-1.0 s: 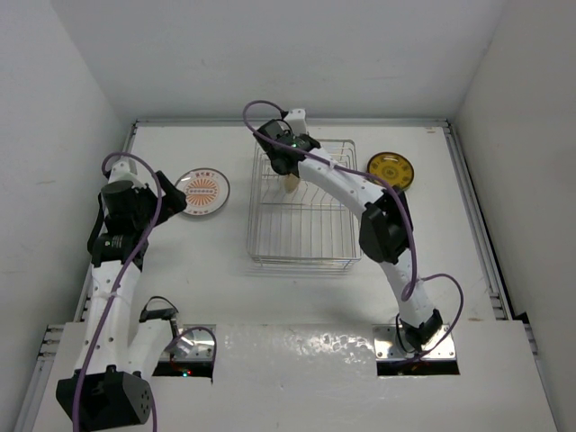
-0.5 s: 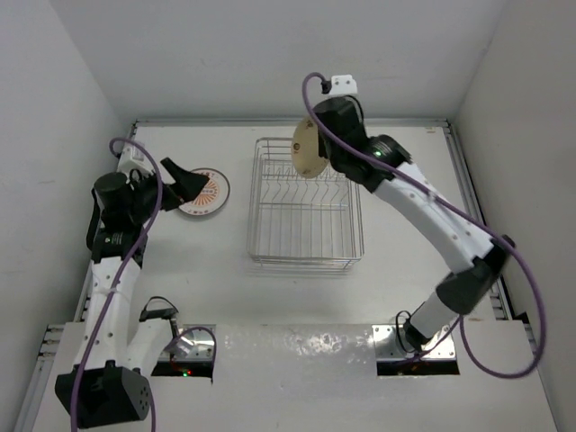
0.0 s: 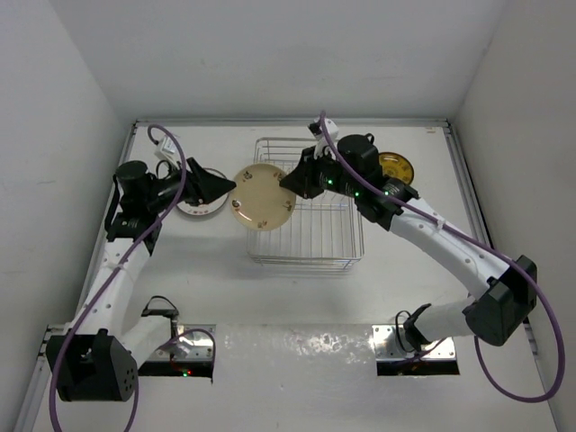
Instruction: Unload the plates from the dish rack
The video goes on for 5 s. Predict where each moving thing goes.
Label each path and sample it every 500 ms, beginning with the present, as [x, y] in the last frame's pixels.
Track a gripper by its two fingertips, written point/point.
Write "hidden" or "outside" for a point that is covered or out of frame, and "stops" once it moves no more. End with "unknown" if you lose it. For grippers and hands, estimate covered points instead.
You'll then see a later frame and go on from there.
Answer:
beige plate with small motifs: [263, 197] [246, 191] [219, 200] [240, 182] [316, 163] [351, 176] [321, 187] [303, 189] [320, 179] [373, 179] [395, 175]
robot's left gripper: [224, 183]/[233, 183] [229, 188]/[229, 188] [196, 209]/[196, 209] [216, 184]/[216, 184] [310, 158]/[310, 158] [343, 174]/[343, 174] [295, 184]/[295, 184] [280, 190]/[280, 190] [273, 187]/[293, 182] [226, 190]/[254, 181] [198, 198]/[231, 193]
robot's right gripper: [282, 180]/[282, 180] [263, 177]/[277, 174] [334, 201]/[364, 202] [358, 223]/[390, 225] [379, 212]/[410, 218] [376, 210]/[409, 213] [328, 185]/[356, 180] [320, 173]/[326, 173] [328, 175]/[328, 175] [412, 182]/[412, 182] [410, 164]/[421, 186]

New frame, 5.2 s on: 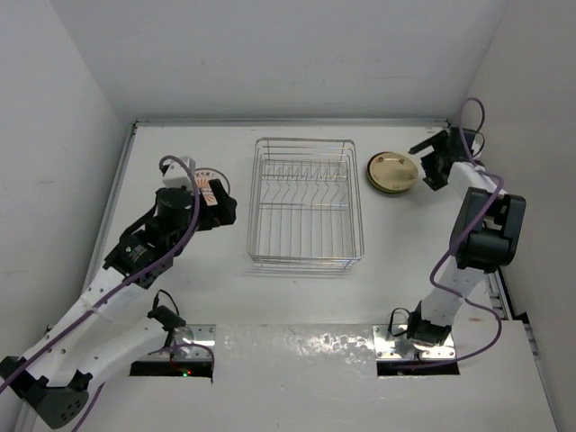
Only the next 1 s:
robot's left gripper: [198, 204]/[231, 199] [177, 197]/[210, 186] [140, 194]/[176, 177]
robot's right gripper: [412, 153]/[425, 177] [388, 165]/[416, 178] [400, 199]/[440, 196]

